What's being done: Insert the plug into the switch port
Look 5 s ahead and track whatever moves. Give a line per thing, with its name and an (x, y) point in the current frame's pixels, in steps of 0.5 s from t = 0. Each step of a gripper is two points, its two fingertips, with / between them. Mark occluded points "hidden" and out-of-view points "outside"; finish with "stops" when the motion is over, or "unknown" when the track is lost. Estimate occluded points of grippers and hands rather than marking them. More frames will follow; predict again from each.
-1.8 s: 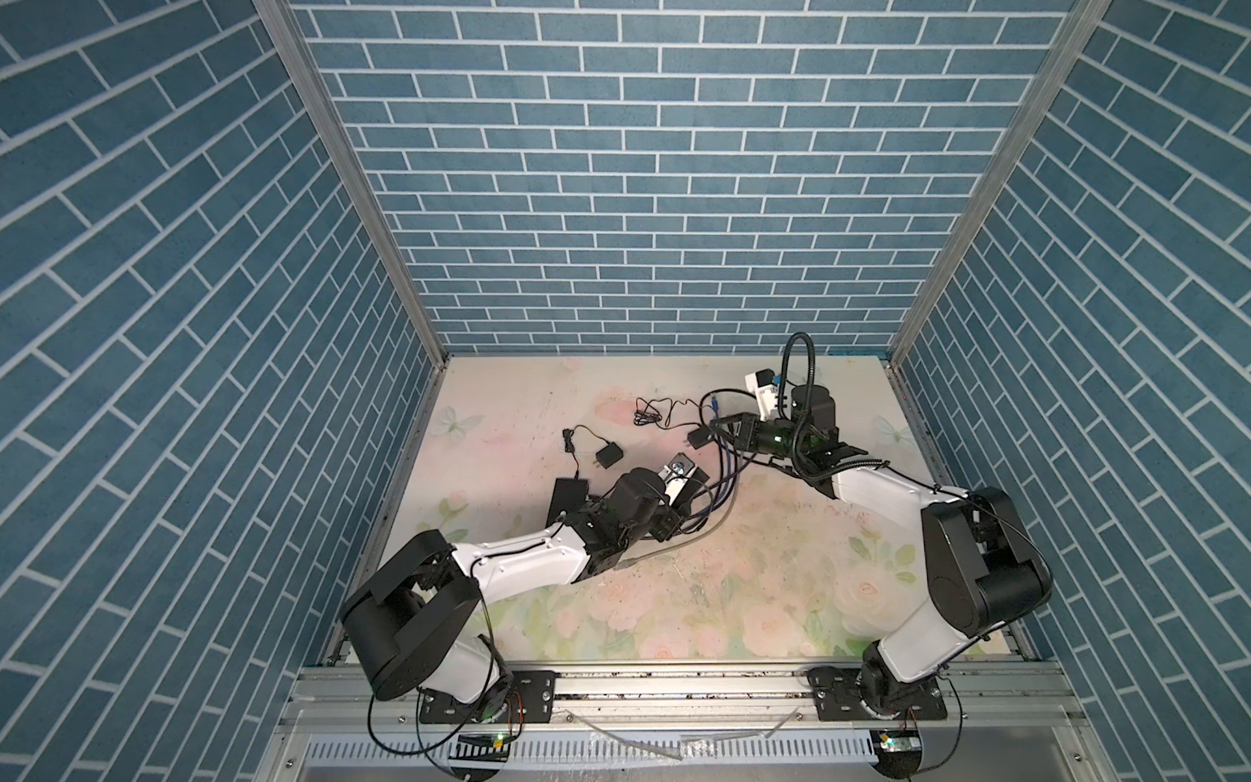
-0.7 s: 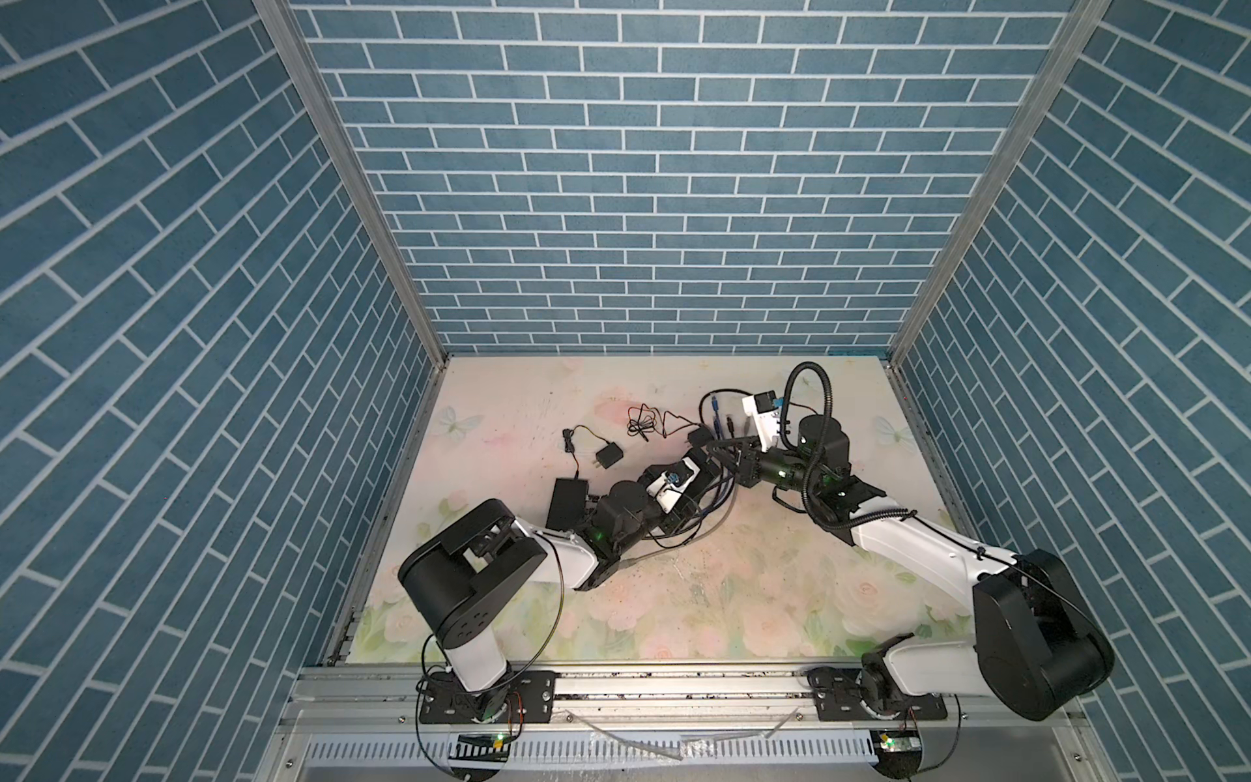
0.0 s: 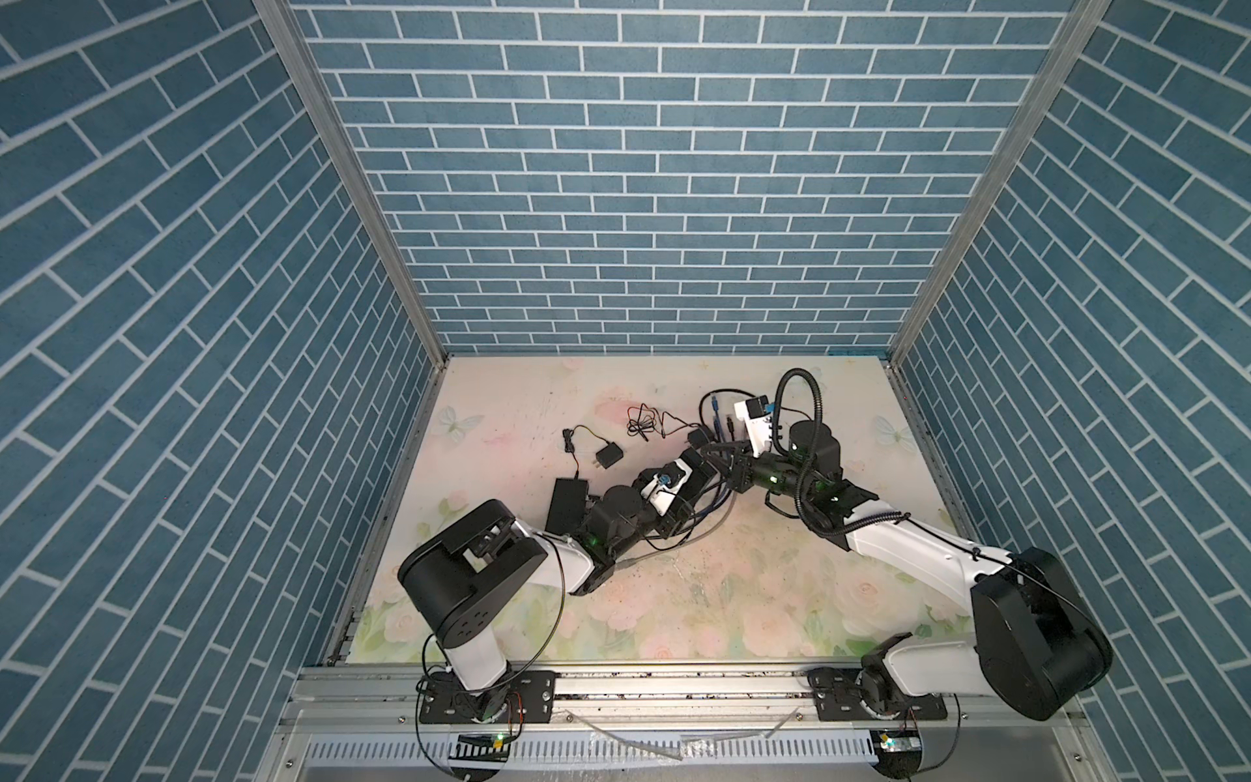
robot's left gripper: (675, 468)/(700, 493) (671, 467)/(697, 489) (674, 456)/(700, 478) (671, 458)/(697, 480) (666, 445)/(692, 464) (656, 442)/(681, 460) (646, 466)/(669, 485) (650, 458)/(673, 477) (647, 452)/(677, 476) (648, 424)/(686, 450) (643, 424)/(684, 447)
robot's right gripper: (702, 450)/(704, 449) (696, 450)/(698, 449) (696, 442)/(697, 442) (697, 440)/(698, 439) (706, 443)/(716, 442) (744, 433)/(759, 432) (739, 447)/(753, 446) (737, 451)/(751, 449) (735, 467)/(749, 465) (734, 466)/(748, 463) (728, 476)/(741, 472)

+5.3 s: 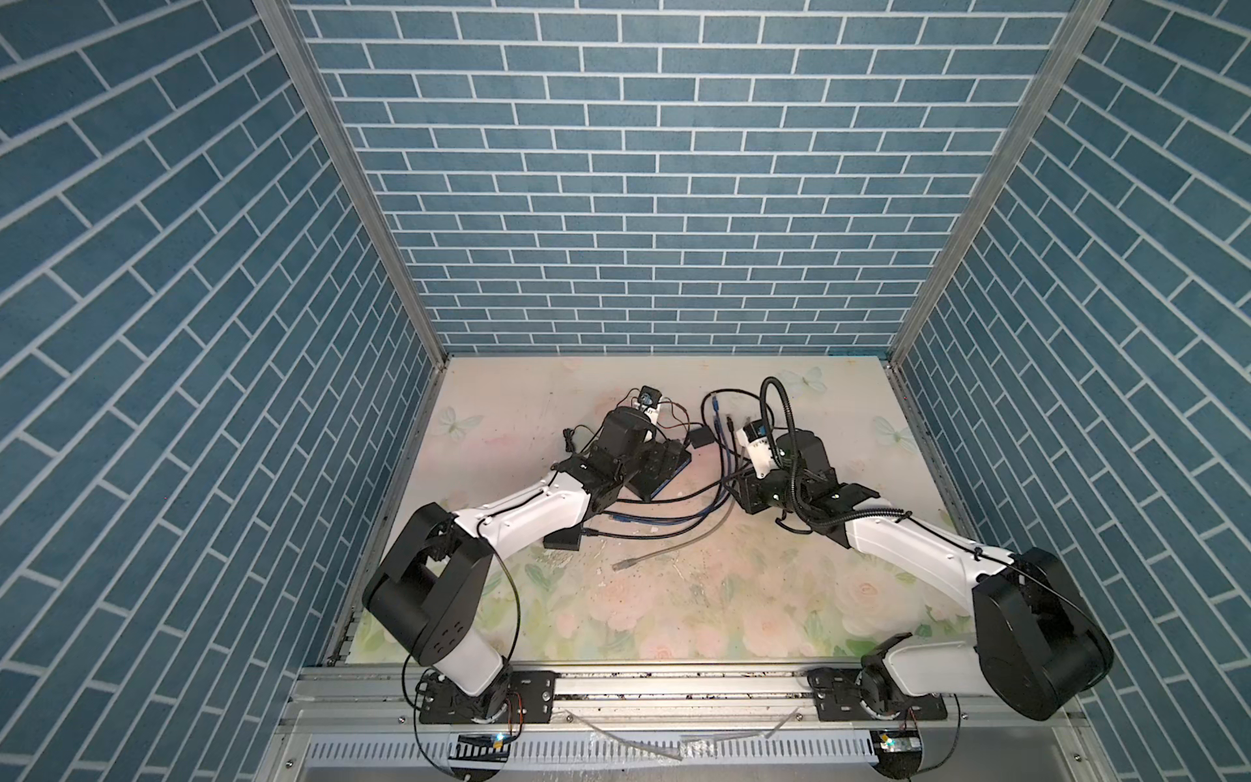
robot's left gripper: (632, 425)/(677, 442) (612, 436)/(659, 450) (593, 469)/(640, 480) (580, 492)/(628, 501) (569, 500)/(617, 507) stops
robot's right gripper: (723, 482)/(736, 477) (714, 488)/(725, 482) (702, 500)/(710, 491) (683, 526)/(687, 520) (663, 528)/(666, 521) (662, 532)/(665, 525) (663, 533)/(666, 524) (662, 531)/(664, 522) (664, 530)/(665, 521) (665, 530)/(666, 521) (666, 523)/(666, 508)

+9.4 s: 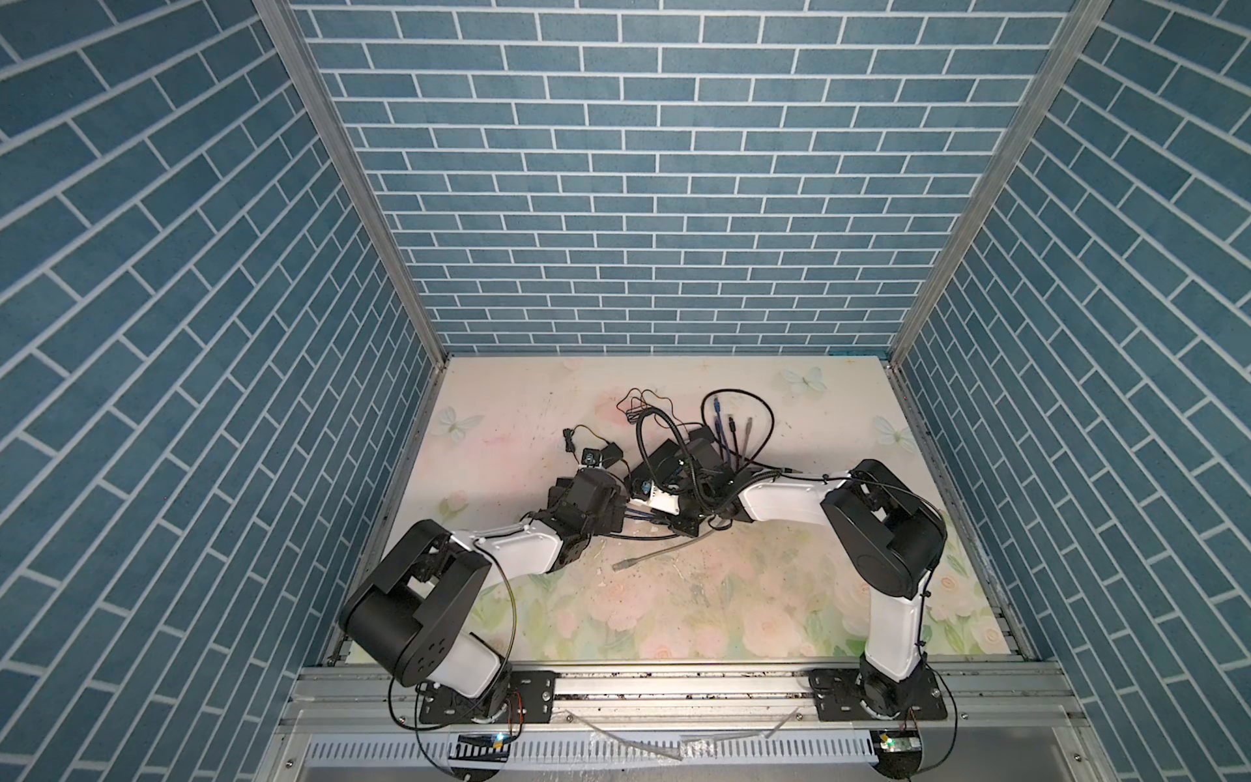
blue ethernet cable: (706, 497) (707, 495) (708, 494) (711, 492) (716, 488) (721, 484) (726, 481) stops
robot's left gripper: (569, 496)/(615, 502) (567, 496)/(614, 502) (566, 497)/(613, 502) (565, 497)/(612, 502) (567, 499)/(613, 506) (584, 473)/(629, 492) (625, 471)/(650, 513) (645, 504)/(653, 546) (661, 494)/(667, 531) (670, 504)/(671, 525) (672, 510)/(672, 517)
robot's right gripper: (652, 522)/(653, 514) (644, 511)/(646, 499) (647, 511)/(650, 502) (646, 519)/(649, 510) (651, 520)/(651, 519) (666, 498)/(666, 497) (696, 517)/(696, 516) stops

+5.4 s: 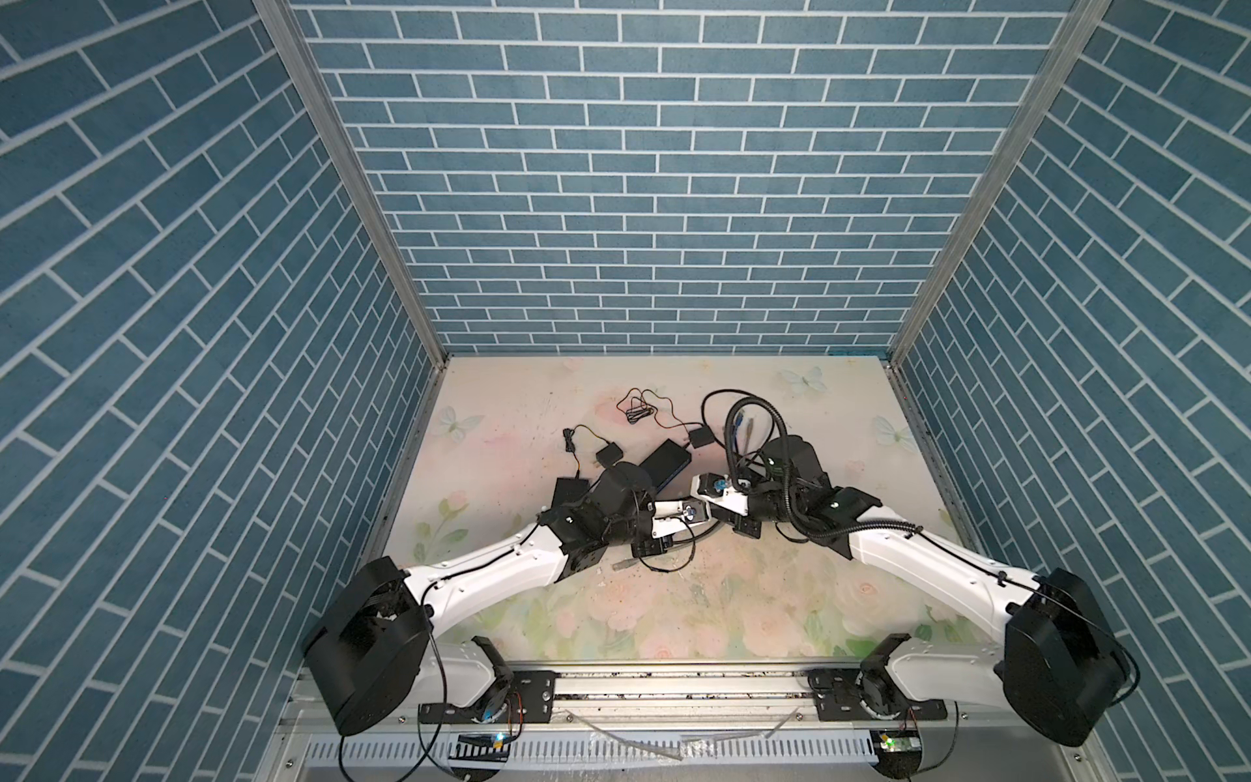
robot's left gripper: (681, 514)/(682, 520) (678, 508)/(679, 513) (681, 511)/(683, 518) (658, 505)/(665, 537) (646, 485)/(655, 517) (646, 491)/(654, 523) (646, 495)/(655, 525) (646, 498)/(655, 527) (643, 498)/(654, 527) (626, 470)/(652, 506) (640, 500)/(660, 540)

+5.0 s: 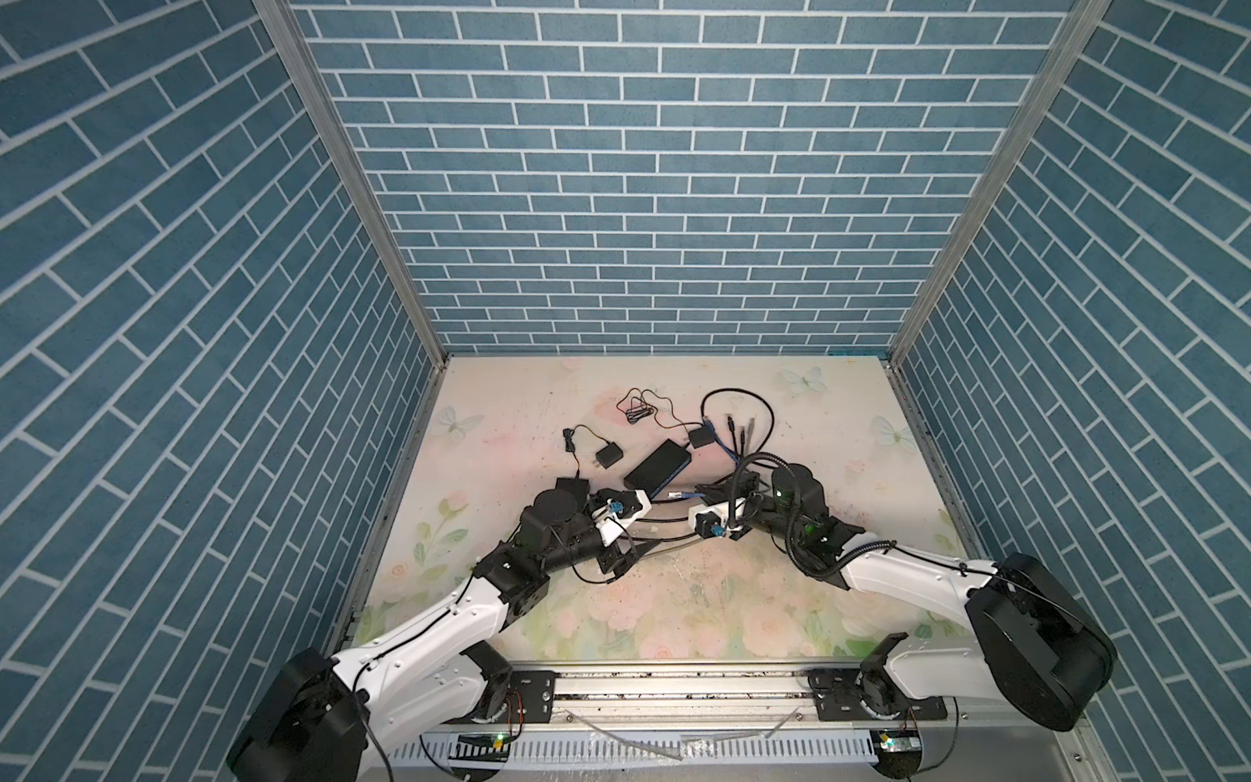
robot's left gripper: (642, 500)/(661, 540) (669, 467)/(684, 492) (682, 483)/(692, 499) (682, 498)/(688, 507) (680, 502)/(682, 506) (661, 514)/(662, 521) (665, 522)/(666, 530) (666, 519)/(667, 527) (665, 512)/(666, 521) (652, 507)/(655, 529) (638, 464)/(658, 497)
robot's right gripper: (697, 489)/(697, 487) (695, 494)/(695, 492) (697, 493)/(697, 491) (696, 489)/(697, 488) (697, 492)/(697, 487) (696, 505)/(698, 489) (686, 525)/(686, 507) (678, 528)/(677, 511) (672, 518)/(671, 514) (688, 520)/(688, 517) (698, 519)/(698, 515)

